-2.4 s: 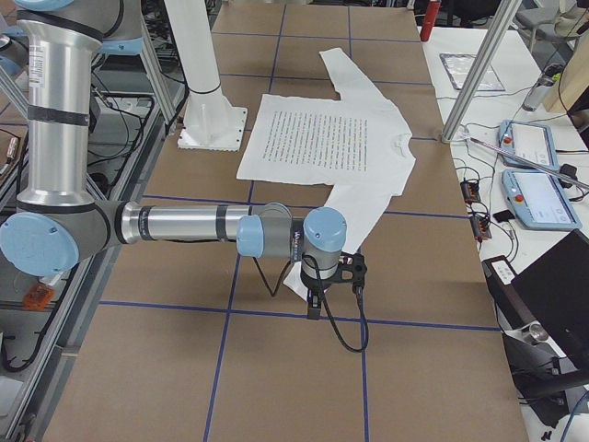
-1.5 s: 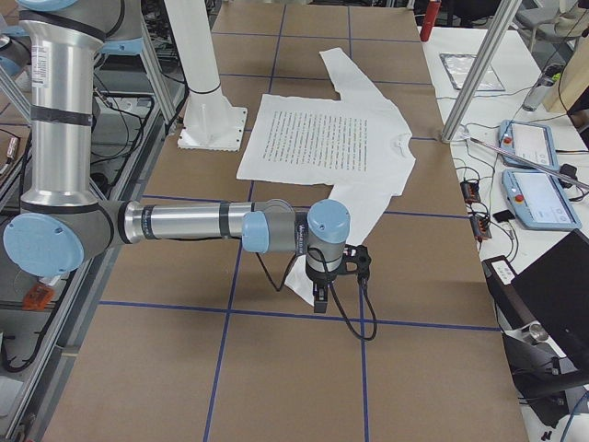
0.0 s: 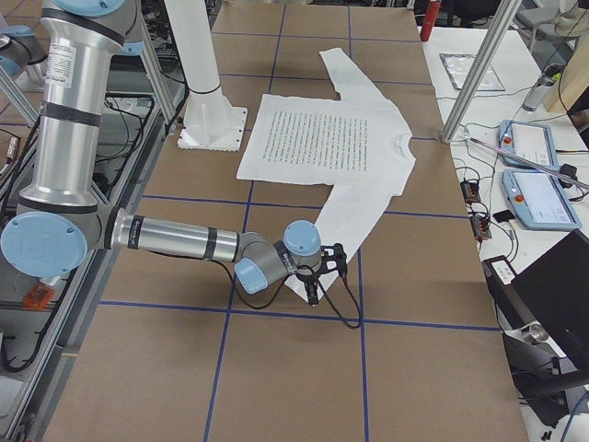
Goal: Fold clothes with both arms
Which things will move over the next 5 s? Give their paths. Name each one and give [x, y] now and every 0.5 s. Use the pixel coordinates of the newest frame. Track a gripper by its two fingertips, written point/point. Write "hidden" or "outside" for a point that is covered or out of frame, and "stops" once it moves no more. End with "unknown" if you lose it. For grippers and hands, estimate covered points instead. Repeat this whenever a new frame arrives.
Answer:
robot's right gripper: [309, 270]/[314, 298] [307, 270]/[310, 296] [301, 276]/[304, 302] [301, 279]/[303, 305] [301, 282]/[303, 303] [301, 283]/[303, 302] [301, 287]/[302, 297] [305, 279]/[305, 280] [317, 243]/[317, 244] [346, 185]/[346, 186] [366, 111]/[366, 113]

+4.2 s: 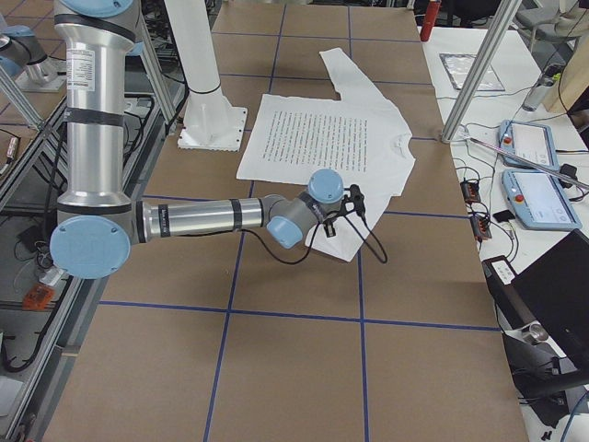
white long-sleeved printed shirt: [338, 151] [337, 147] [336, 143] [336, 140] [335, 138] stops
robot's right gripper: [328, 219]/[328, 220] [360, 153]/[360, 154] [362, 97]/[362, 98] [359, 88]/[359, 89] [358, 87]/[358, 87] [346, 88]/[346, 88] [334, 84]/[334, 85] [328, 84]/[329, 85] [329, 85]/[329, 86] [336, 85]/[336, 85] [335, 90]/[336, 91]

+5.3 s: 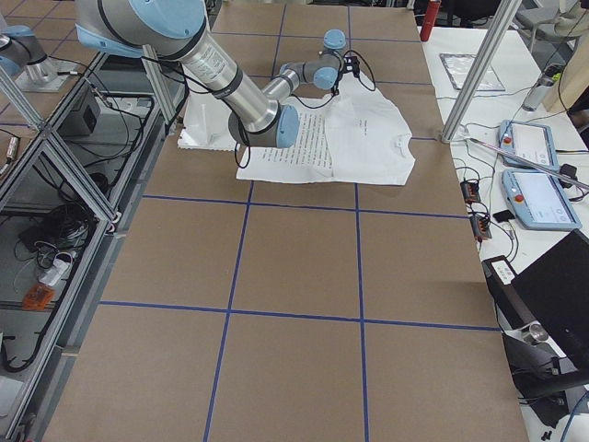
robot's right gripper: [333, 95]/[333, 96] [327, 91]/[328, 96] [329, 83]/[333, 98] [352, 99]/[355, 115] [368, 126]/[371, 142] [384, 150]/[389, 165] [392, 167]/[397, 180] [391, 172]/[394, 180] [393, 178]/[393, 178] [396, 188]/[396, 188] [398, 189]/[400, 193]

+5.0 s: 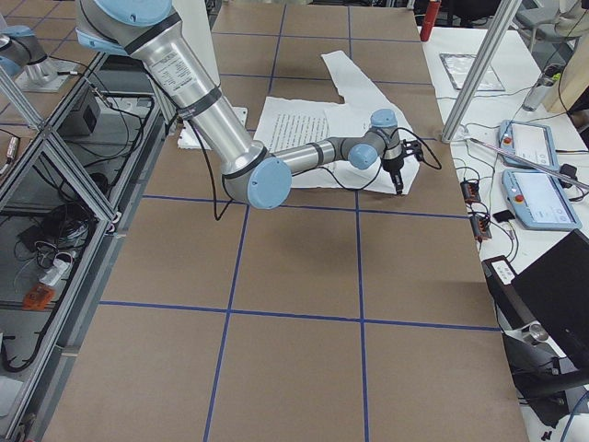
robot's left gripper: outside/[347, 1] outside/[349, 2] [344, 20]/[345, 26] [335, 39]/[338, 47] [333, 46]/[336, 55] [333, 48]/[336, 55] [334, 50]/[336, 56] [336, 53]/[336, 54] [337, 53]/[337, 53] [346, 51]/[346, 51] [357, 56]/[357, 56]
robot's right gripper: [398, 188]/[400, 193] [399, 173]/[406, 190] [386, 167]/[392, 187] [367, 154]/[371, 174] [360, 154]/[364, 174] [359, 153]/[363, 173] [358, 153]/[362, 172] [358, 152]/[362, 172] [357, 155]/[361, 174] [353, 160]/[357, 179] [335, 174]/[338, 195]

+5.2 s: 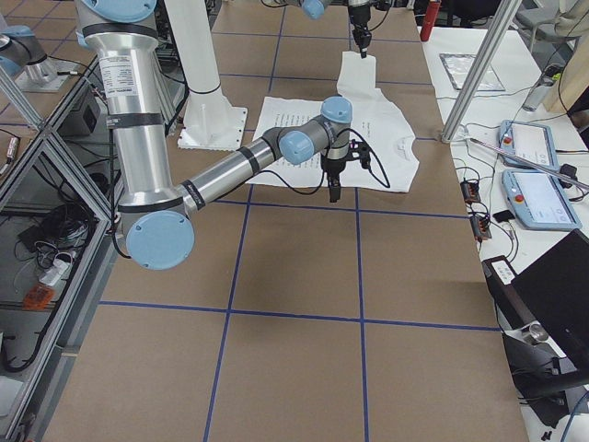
robot's left gripper: [363, 58]/[363, 58] [367, 61]/[367, 61] [349, 74]/[350, 74] [347, 100]/[347, 100] [334, 130]/[334, 130] [310, 146]/[314, 147] [308, 136]/[315, 137] [307, 104]/[311, 106] [303, 82]/[304, 87] [301, 75]/[300, 81] [301, 74]/[300, 79]
robot's right gripper: [330, 180]/[333, 201] [325, 187]/[328, 208] [325, 188]/[328, 209] [326, 187]/[329, 208] [326, 187]/[330, 208] [326, 188]/[330, 208] [326, 182]/[329, 203] [310, 170]/[313, 190] [296, 168]/[297, 187] [278, 160]/[277, 178] [260, 160]/[257, 177]

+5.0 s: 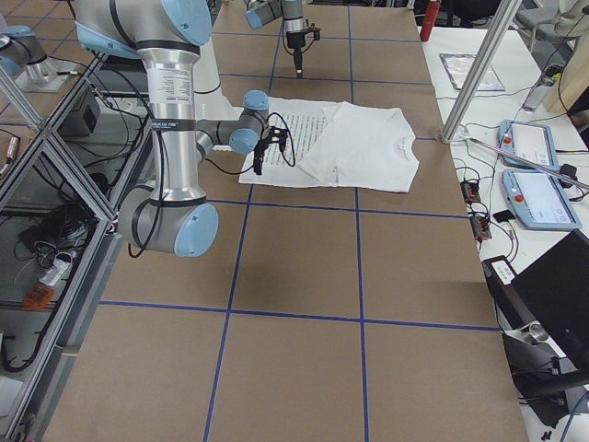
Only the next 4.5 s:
robot's left gripper: [301, 74]/[300, 79] [301, 74]/[300, 79] [301, 74]/[300, 79] [301, 74]/[300, 79] [301, 74]/[300, 79] [301, 74]/[300, 79] [300, 75]/[300, 80] [279, 87]/[281, 93] [266, 92]/[268, 101] [271, 93]/[273, 102]
robot's right gripper: [259, 160]/[256, 178] [252, 167]/[249, 182] [249, 171]/[247, 184] [247, 172]/[245, 185] [246, 174]/[243, 184] [245, 176]/[244, 178] [245, 171]/[245, 172] [248, 166]/[248, 167] stops

